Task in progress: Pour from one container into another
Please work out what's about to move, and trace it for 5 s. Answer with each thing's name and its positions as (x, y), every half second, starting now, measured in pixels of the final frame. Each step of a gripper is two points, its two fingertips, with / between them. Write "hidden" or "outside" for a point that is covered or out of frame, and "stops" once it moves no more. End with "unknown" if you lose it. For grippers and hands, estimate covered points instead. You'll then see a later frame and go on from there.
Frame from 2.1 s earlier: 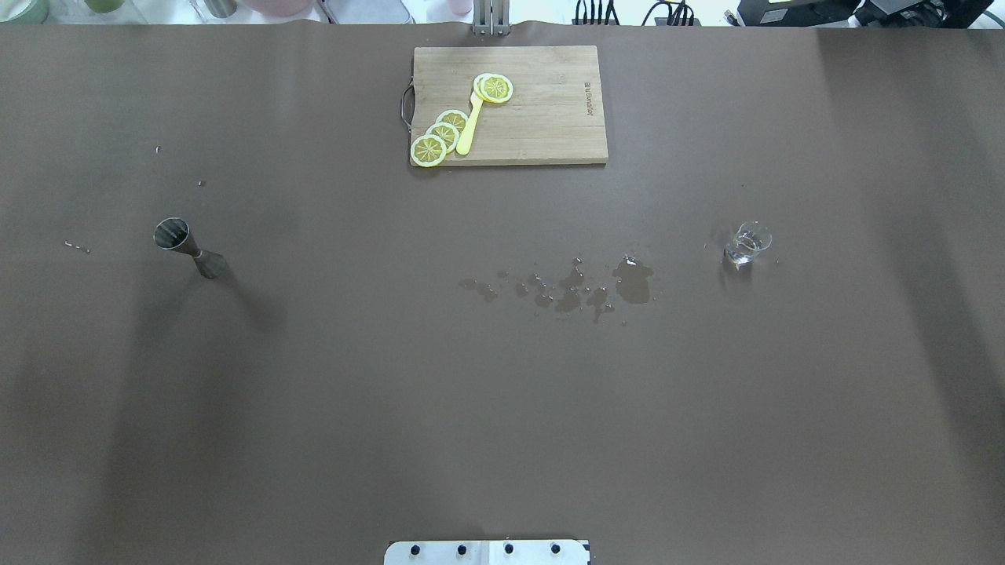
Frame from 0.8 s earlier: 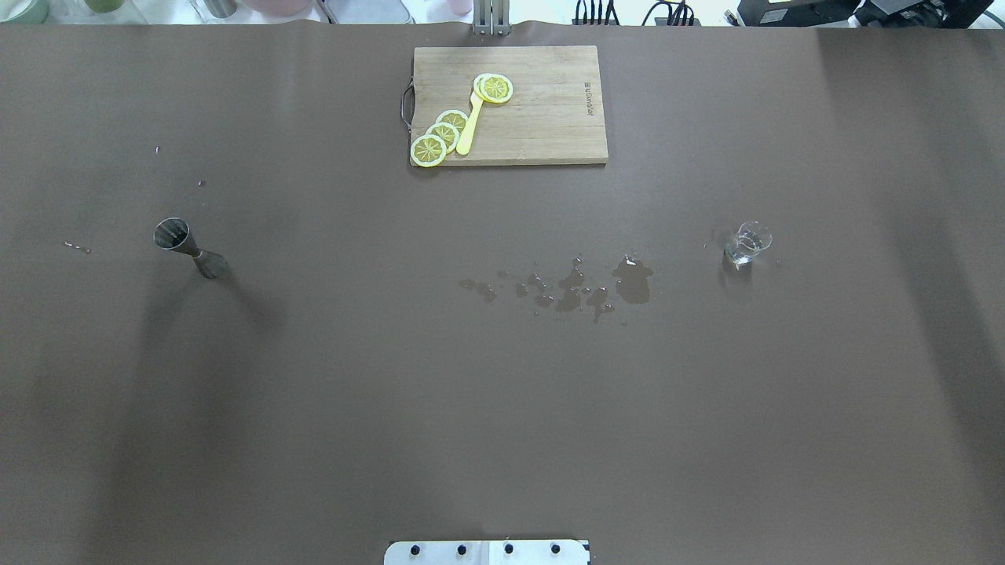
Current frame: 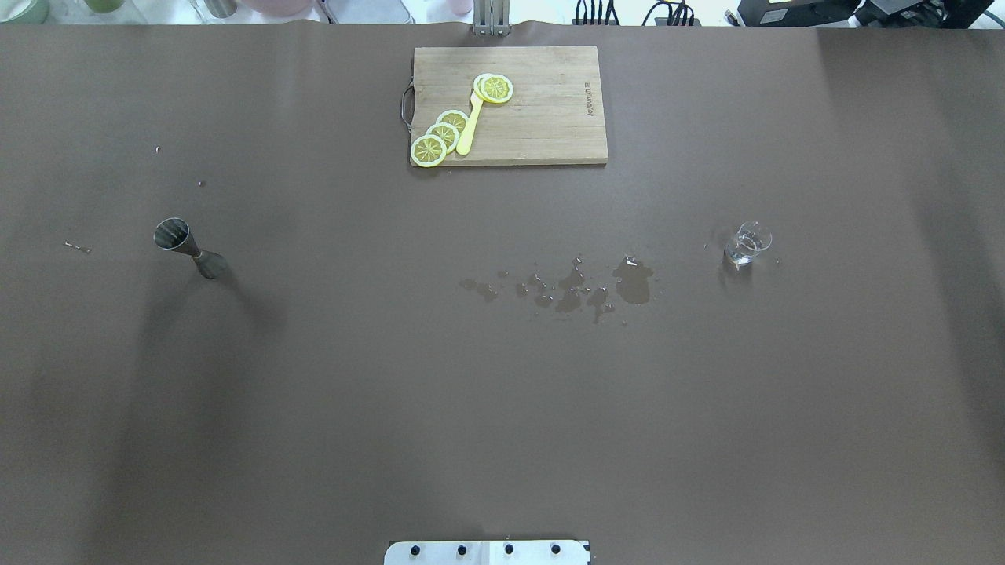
robot's left gripper: outside outside outside outside outside outside outside outside outside outside/(26, 212) (26, 268)/(89, 235)
robot's right gripper: outside outside outside outside outside (1003, 156)/outside (975, 179)/(993, 142) (959, 174)/(977, 138) (904, 215)/(916, 178) (848, 241)/(860, 197) (812, 249)/(825, 199)

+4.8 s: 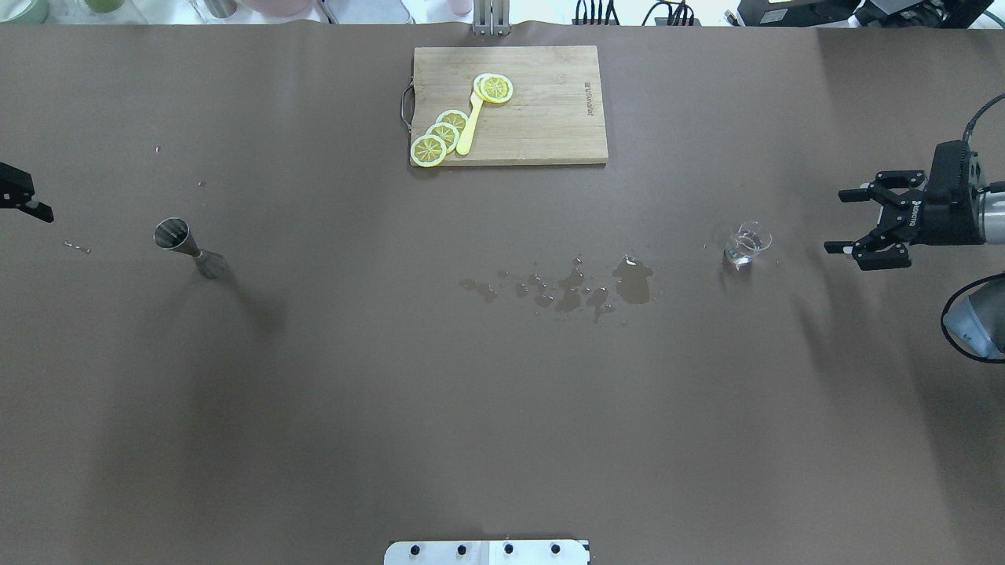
robot's left gripper: outside/(53, 220) (58, 275)/(120, 243) (69, 276)/(131, 245) (80, 283)/(144, 253) (102, 301)/(168, 273) (107, 296)/(173, 269) (124, 305)/(189, 280) (137, 317)/(203, 294) (117, 326)/(187, 310) (123, 312)/(192, 297) (123, 297)/(192, 284)
robot's right gripper: (828, 244)/(842, 196) (801, 257)/(810, 206) (810, 258)/(816, 207) (812, 260)/(815, 208) (820, 253)/(821, 200) (817, 256)/(813, 203) (807, 256)/(802, 203) (790, 262)/(786, 211) (771, 267)/(769, 216) (768, 266)/(766, 215) (759, 265)/(758, 214)

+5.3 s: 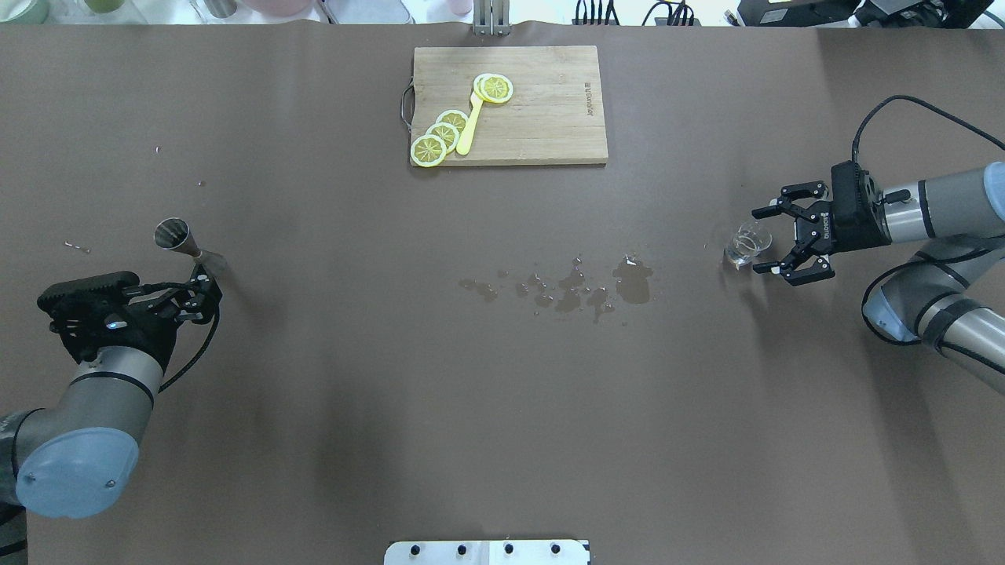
robot's left gripper: (131, 282)/(200, 270) (135, 282)/(200, 264) (142, 282)/(205, 264) (155, 282)/(217, 267) (168, 284)/(228, 270) (168, 284)/(227, 270) (164, 281)/(224, 267) (160, 272)/(219, 259) (163, 268)/(219, 256) (158, 266)/(213, 253) (167, 258)/(221, 244)
robot's right gripper: (756, 266)/(755, 215) (749, 270)/(748, 220) (747, 275)/(746, 226) (745, 276)/(744, 227) (740, 273)/(739, 224) (738, 273)/(737, 226) (736, 273)/(736, 229) (738, 273)/(738, 232) (737, 272)/(737, 234) (735, 268)/(735, 238) (733, 262)/(733, 236)

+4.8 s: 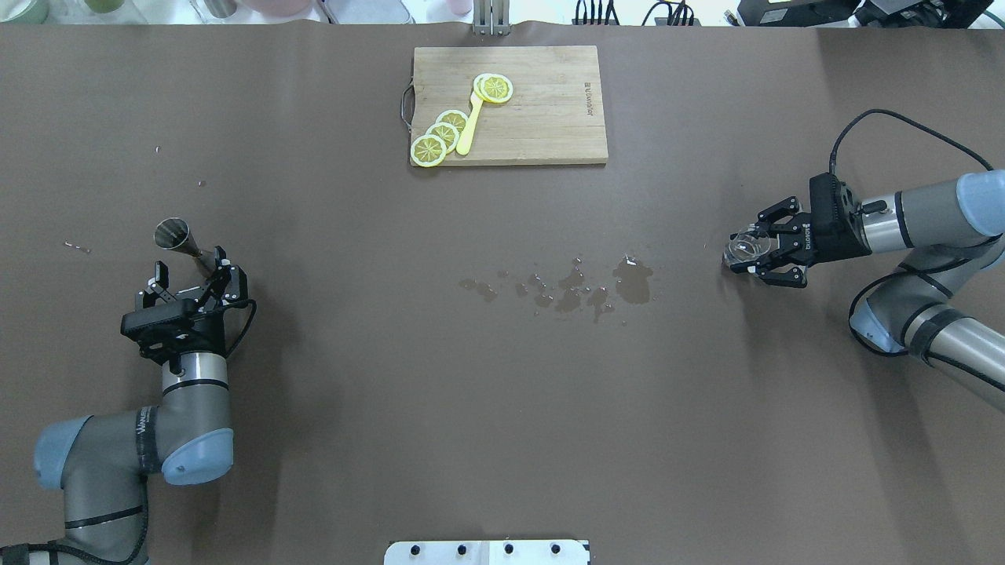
metal jigger: (190, 250) (190, 250) (190, 250) (190, 250) (190, 250) (190, 250) (190, 250) (188, 245) (187, 236) (205, 220) (251, 208)
small clear glass beaker: (748, 246) (752, 230) (751, 204) (745, 180) (730, 160) (710, 143) (688, 142) (675, 152) (671, 161) (676, 165) (679, 167)
robot's left gripper: (165, 262)/(219, 249) (164, 252)/(218, 238) (166, 249)/(218, 234) (165, 239)/(209, 227) (167, 235)/(202, 225) (170, 237)/(206, 227) (176, 237)/(208, 227) (188, 231)/(200, 228) (192, 223)/(204, 220) (204, 205)/(217, 201) (259, 200)/(272, 199)
robot's right gripper: (734, 266)/(734, 240) (736, 250)/(736, 223) (735, 224)/(736, 196) (729, 200)/(731, 171) (713, 183)/(715, 153) (691, 166)/(695, 134) (666, 172)/(672, 138) (655, 183)/(661, 149) (651, 193)/(656, 159) stops

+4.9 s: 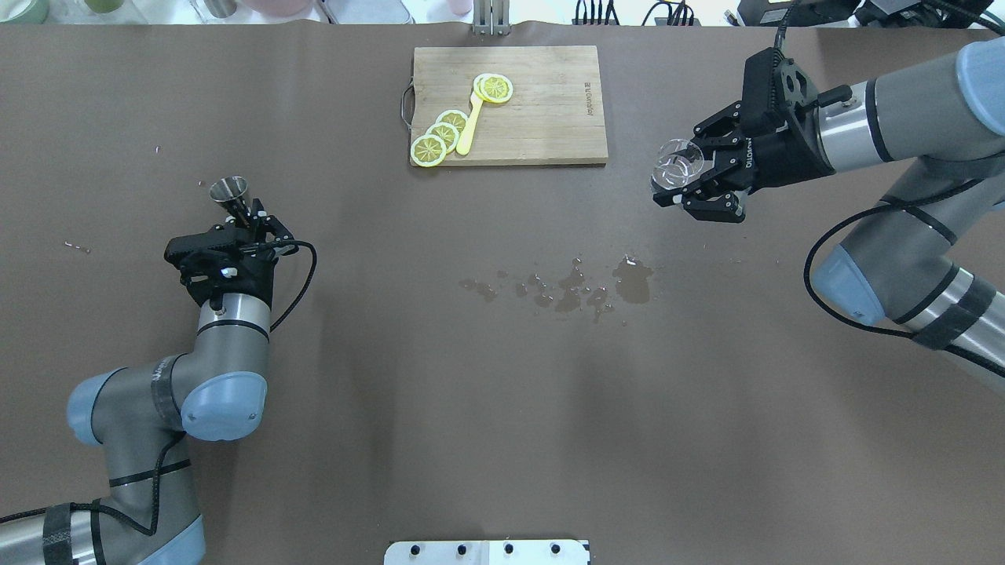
metal jigger: (239, 210) (300, 201) (362, 191) (420, 189) (459, 214) (499, 238) (512, 249) (510, 255) (505, 268) (507, 281) (516, 284)
small clear glass beaker: (678, 166) (681, 169) (684, 171) (687, 174) (689, 179) (692, 185) (685, 196) (668, 207) (636, 214) (612, 205) (599, 208)
robot's left gripper: (247, 203)/(260, 202) (306, 184)/(319, 185) (376, 181)/(388, 186) (431, 188)/(442, 196) (490, 195)/(499, 205) (524, 240)/(533, 250) (523, 251)/(532, 261) (526, 254)/(535, 264) (523, 267)/(531, 277) (519, 286)/(527, 296) (528, 287)/(536, 297)
robot's right gripper: (657, 198)/(662, 164) (660, 199)/(665, 166) (663, 201)/(668, 168) (668, 204)/(673, 172) (672, 209)/(677, 176) (674, 213)/(678, 180) (672, 213)/(676, 180) (657, 243)/(660, 205) (623, 253)/(624, 215) (604, 234)/(607, 198) (598, 234)/(600, 197)

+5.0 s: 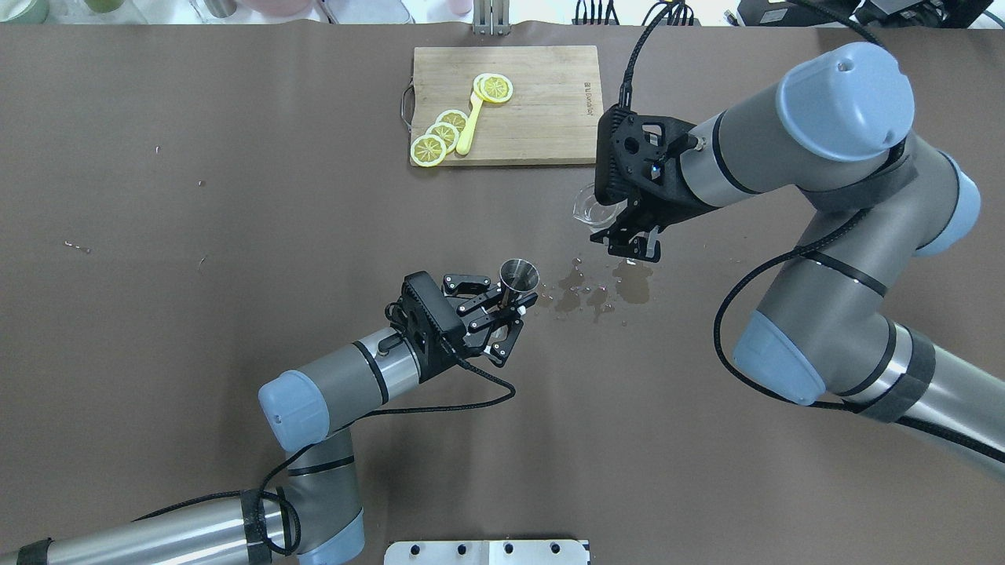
small clear glass beaker: (598, 209) (590, 231) (582, 245) (574, 258) (568, 262) (564, 262) (556, 260) (548, 256) (555, 250) (557, 244) (547, 258)
robot's right gripper: (597, 236)/(598, 199) (594, 255)/(592, 217) (597, 273)/(591, 235) (592, 282)/(585, 244) (579, 289)/(572, 251) (581, 286)/(573, 249) (582, 284)/(575, 247) (571, 278)/(564, 241) (578, 273)/(572, 236) (582, 265)/(575, 228) (574, 274)/(567, 237)

